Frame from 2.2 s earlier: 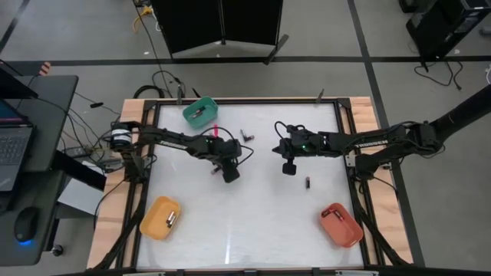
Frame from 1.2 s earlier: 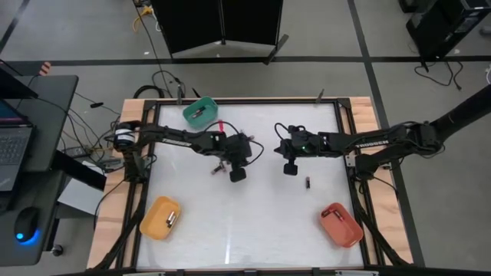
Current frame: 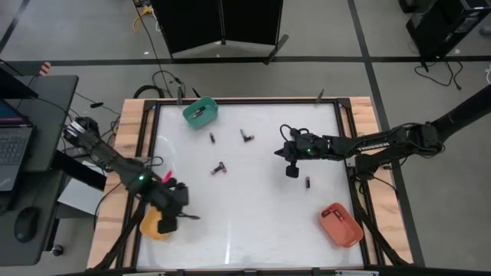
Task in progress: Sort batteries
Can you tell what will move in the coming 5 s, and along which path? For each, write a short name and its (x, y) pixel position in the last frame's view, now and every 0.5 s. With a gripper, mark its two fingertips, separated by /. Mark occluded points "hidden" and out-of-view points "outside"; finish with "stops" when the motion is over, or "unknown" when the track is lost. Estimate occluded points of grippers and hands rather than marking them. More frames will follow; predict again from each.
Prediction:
robot's left gripper: (178, 212)/(178, 215) (165, 216)/(165, 218) (166, 217)/(166, 219) (171, 216)/(172, 218) (171, 210)/(172, 211) (167, 204)/(172, 211) (179, 182)/(182, 189) (203, 151)/(203, 152) (209, 140)/(212, 142) (210, 139)/(215, 141) (211, 135)/(216, 137)

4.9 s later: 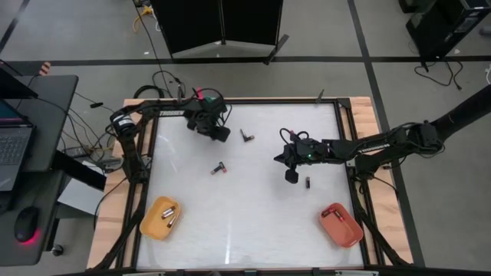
robot's left gripper: (211, 136)/(216, 138) (210, 137)/(215, 140) (215, 136)/(216, 137) (214, 122)/(215, 123) (205, 112)/(206, 113) (205, 117)/(206, 118) (206, 119)/(207, 121) (208, 111)/(210, 115) (214, 108)/(217, 111) (209, 113)/(213, 116) (215, 131)/(217, 136)
robot's right gripper: (274, 160)/(274, 159) (274, 160)/(274, 159) (274, 159)/(274, 159) (275, 160)/(275, 159) (275, 161)/(275, 161) (274, 161)/(274, 160) (274, 161)/(274, 160) (273, 161)/(273, 159) (273, 162)/(273, 158) (270, 160)/(270, 156) (264, 158)/(265, 154)

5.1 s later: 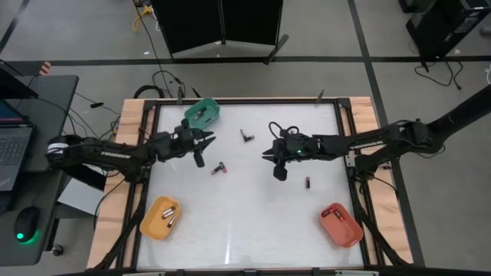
robot's right gripper: (263, 158)/(263, 154) (238, 170)/(240, 164) (223, 173)/(227, 164) (224, 172)/(229, 164) (225, 169)/(229, 162) (229, 165)/(230, 163) (257, 173)/(258, 170) (314, 209)/(316, 207) (335, 223)/(337, 221) (334, 224)/(335, 222) (335, 231)/(342, 224)

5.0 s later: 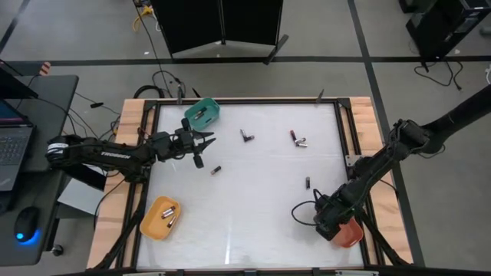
silver battery: (302, 145) (302, 145) hidden hidden hidden hidden hidden (240, 163) stops
robot's left gripper: (215, 134)/(216, 138) (214, 133)/(216, 138) (214, 133)/(216, 138) (214, 133)/(216, 138) (214, 133)/(216, 138) (214, 133)/(216, 138) (216, 137)/(217, 143) (217, 148)/(217, 154) (238, 155)/(237, 164) (245, 158)/(244, 167) (245, 162)/(244, 165)
robot's right gripper: (335, 231)/(342, 224) (318, 192)/(323, 184) (299, 155)/(302, 148) (303, 150)/(305, 142) (301, 150)/(303, 144) (300, 152)/(300, 150) (256, 161)/(257, 159) (240, 165)/(240, 163) stops

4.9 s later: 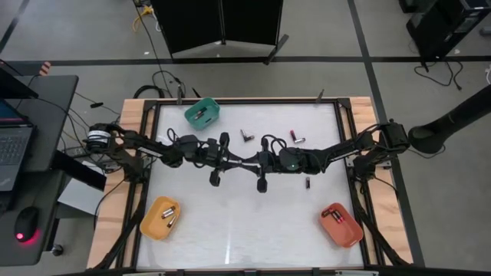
silver battery: (241, 163) (239, 160) (229, 157) hidden hidden hidden hidden hidden hidden (160, 218) (160, 218)
robot's left gripper: (245, 162)/(244, 165) (242, 160)/(241, 163) (232, 156)/(231, 159) (197, 180)/(198, 182) (171, 203)/(172, 205) (168, 219)/(169, 222) (167, 217)/(168, 220) (165, 218)/(168, 223) (172, 211)/(175, 218) (200, 194)/(200, 194) (229, 186)/(229, 186)
robot's right gripper: (239, 164)/(240, 161) (242, 165)/(243, 157) (253, 160)/(253, 157) (251, 159)/(251, 159) (251, 162)/(251, 161) (251, 163)/(251, 162) (251, 163)/(251, 163) (251, 163)/(251, 162) (252, 162)/(252, 160) (286, 167)/(287, 165) (309, 179)/(311, 177)

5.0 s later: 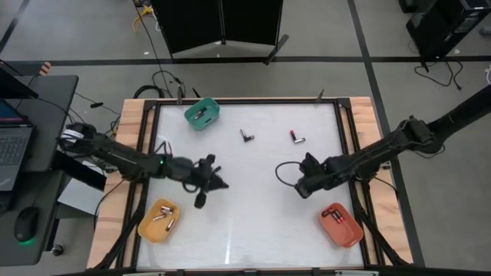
robot's left gripper: (228, 188)/(228, 188) (229, 180)/(229, 180) (229, 180)/(229, 180) (237, 176)/(237, 176) (248, 168)/(248, 169) (255, 163)/(255, 170) (264, 164)/(263, 172) (264, 164)/(263, 168) (263, 161)/(262, 164) (246, 142)/(247, 145) (206, 119)/(207, 121)
robot's right gripper: (309, 179)/(311, 177) (307, 179)/(313, 176) (306, 181)/(310, 179) (296, 173)/(297, 171) (260, 159)/(261, 156) (255, 162)/(256, 159) (255, 163)/(256, 160) (256, 164)/(257, 161) (256, 164)/(258, 156) (270, 154)/(274, 145) (270, 152)/(271, 151)

